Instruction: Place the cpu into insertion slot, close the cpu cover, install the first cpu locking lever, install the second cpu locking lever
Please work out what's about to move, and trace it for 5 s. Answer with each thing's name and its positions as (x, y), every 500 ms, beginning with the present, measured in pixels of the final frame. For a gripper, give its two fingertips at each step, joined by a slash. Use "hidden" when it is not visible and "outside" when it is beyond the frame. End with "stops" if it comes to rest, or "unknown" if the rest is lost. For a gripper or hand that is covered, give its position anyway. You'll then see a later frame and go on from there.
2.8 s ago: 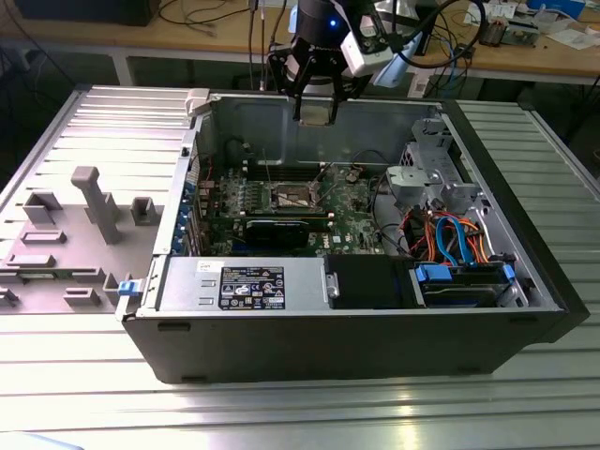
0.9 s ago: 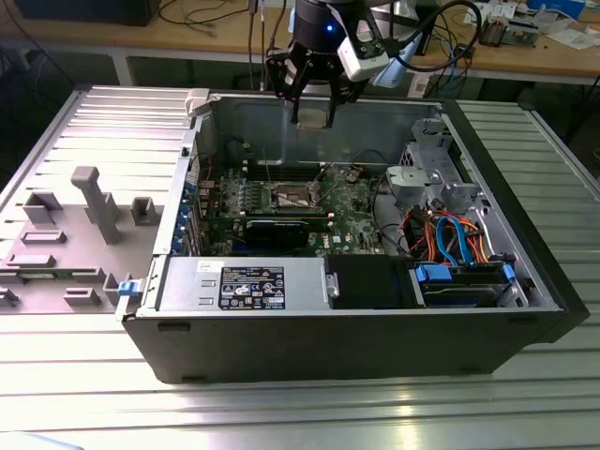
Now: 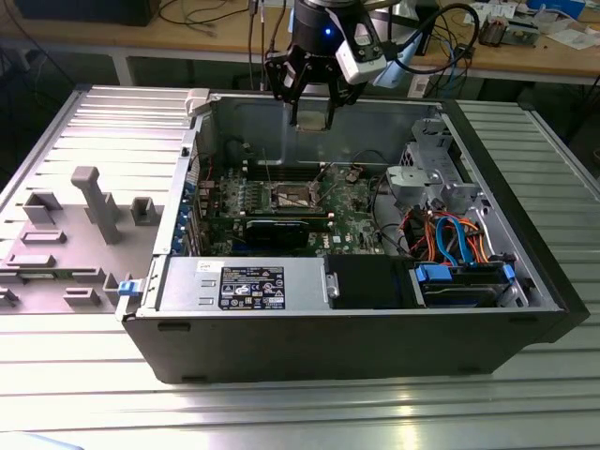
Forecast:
square silver CPU: (311, 121) (311, 122) (310, 122) (310, 123) (309, 123) (309, 125) (307, 127) (307, 127) stops
gripper: (326, 126)/(296, 124) (325, 127)/(295, 125) (325, 127)/(295, 125) (325, 128)/(295, 126) (325, 129)/(295, 127) (324, 130)/(295, 128) (323, 131)/(293, 129) (322, 132)/(292, 130) stops

